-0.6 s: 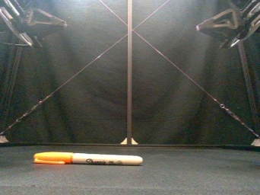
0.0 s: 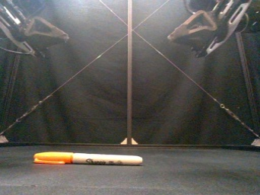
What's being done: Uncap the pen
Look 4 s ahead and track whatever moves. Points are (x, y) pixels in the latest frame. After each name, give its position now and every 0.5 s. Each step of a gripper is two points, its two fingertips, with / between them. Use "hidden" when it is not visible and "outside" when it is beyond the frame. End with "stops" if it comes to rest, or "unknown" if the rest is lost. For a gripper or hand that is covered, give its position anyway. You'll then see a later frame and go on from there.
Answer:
marker pen with orange cap: (88, 159) (88, 159) (88, 159) (89, 154) (94, 128) (99, 102) (101, 70) (98, 60) (98, 58)
robot's left gripper: (58, 34)/(57, 34) (60, 49)/(60, 48) (59, 53)/(57, 50) (59, 53)/(57, 50) (62, 56)/(59, 51) (71, 58)/(63, 40) (74, 56)/(67, 38) (76, 61)/(71, 44) (77, 60)/(72, 44)
robot's right gripper: (176, 33)/(176, 33) (145, 75)/(144, 82) (132, 97)/(129, 112) (126, 125)/(125, 135) (130, 134)/(129, 138) (129, 85)/(128, 90) (125, 63)/(125, 69) (121, 54)/(120, 60) (120, 52)/(120, 58)

